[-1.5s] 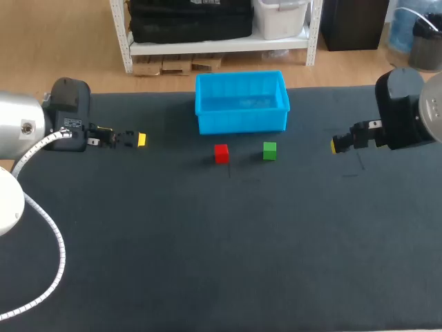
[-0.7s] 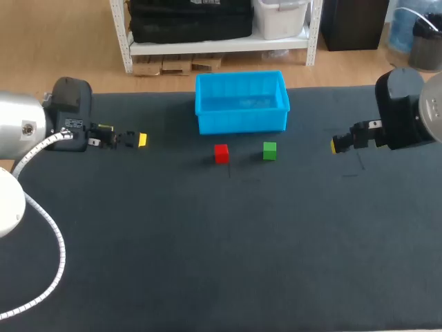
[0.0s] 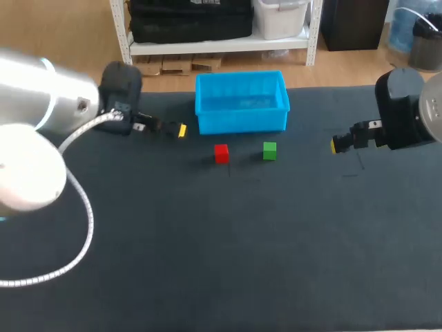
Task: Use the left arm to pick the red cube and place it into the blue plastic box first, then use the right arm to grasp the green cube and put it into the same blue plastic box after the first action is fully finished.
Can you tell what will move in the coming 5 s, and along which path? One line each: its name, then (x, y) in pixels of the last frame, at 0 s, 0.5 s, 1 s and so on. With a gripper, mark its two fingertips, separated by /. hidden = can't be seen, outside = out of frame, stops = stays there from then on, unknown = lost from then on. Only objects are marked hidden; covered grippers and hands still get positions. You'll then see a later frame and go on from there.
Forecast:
red cube: (222, 154) (222, 154) (222, 154) (222, 154) (222, 154) (222, 154) (222, 154) (222, 154) (222, 154) (220, 154) (217, 145)
robot's left gripper: (151, 122)/(182, 131) (158, 119)/(192, 126) (158, 125)/(195, 129) (174, 131)/(213, 132) (185, 133)/(224, 133) (189, 133)/(227, 131) (193, 144)/(230, 141) (198, 154)/(234, 150) (200, 155)/(235, 152) (209, 156)/(229, 154) (214, 151)/(226, 150)

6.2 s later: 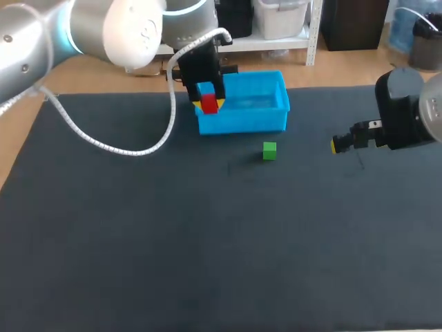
red cube: (209, 104) (211, 95) (215, 86) (216, 84) (217, 87) hidden hidden hidden hidden hidden hidden
robot's left gripper: (202, 107)/(216, 106) (205, 98)/(218, 97) (209, 88)/(222, 88) (211, 86)/(223, 85) (211, 90)/(223, 89) (210, 91)/(223, 91) (201, 92)/(235, 92) (199, 85)/(234, 86) (187, 84)/(222, 84) (154, 101)/(188, 101) (129, 124)/(162, 125)

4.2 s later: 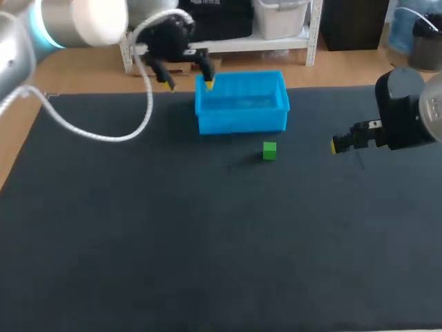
robot's left gripper: (174, 88)/(209, 88) (143, 110)/(177, 109) (124, 136)/(156, 138) (119, 141)/(152, 144) (124, 142)/(155, 154) (116, 136)/(142, 159) (107, 138)/(133, 163) stops
robot's right gripper: (337, 149)/(377, 143) (337, 149)/(377, 143) (337, 149)/(377, 143) (337, 149)/(377, 143) (337, 149)/(377, 143) (337, 149)/(377, 143) (337, 149)/(377, 143) (337, 149)/(377, 143) (336, 149)/(377, 147) (304, 136)/(346, 135) (294, 140)/(334, 142)

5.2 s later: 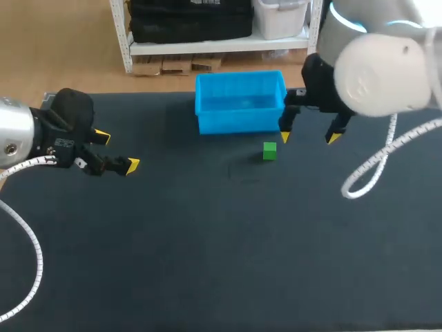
green cube: (269, 151) (269, 151) (269, 151) (269, 151) (269, 151) (269, 151) (269, 151) (271, 150) (274, 147) (274, 125) (275, 95)
robot's right gripper: (288, 141)/(328, 142) (275, 142)/(314, 140) (269, 138)/(307, 135) (260, 140)/(296, 137) (255, 150)/(290, 146) (256, 152)/(291, 149) (255, 153)/(290, 150) (265, 154)/(280, 153) (268, 151)/(280, 149) (269, 129)/(281, 127) (269, 100)/(282, 98)

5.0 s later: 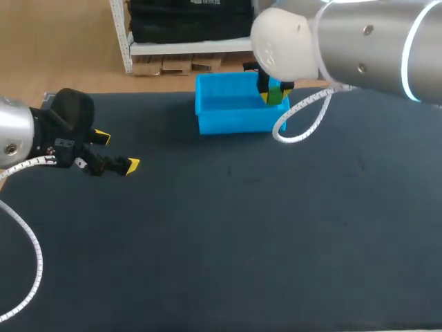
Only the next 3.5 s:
green cube: (275, 95) (274, 92) (274, 86) (273, 78) (267, 76) hidden hidden (262, 98)
robot's right gripper: (269, 100)/(282, 98) (268, 98)/(282, 96) (268, 91)/(281, 88) (268, 81)/(281, 78) (261, 79)/(273, 76) (258, 77)/(269, 75) (258, 82)/(269, 81) (251, 86)/(276, 83)

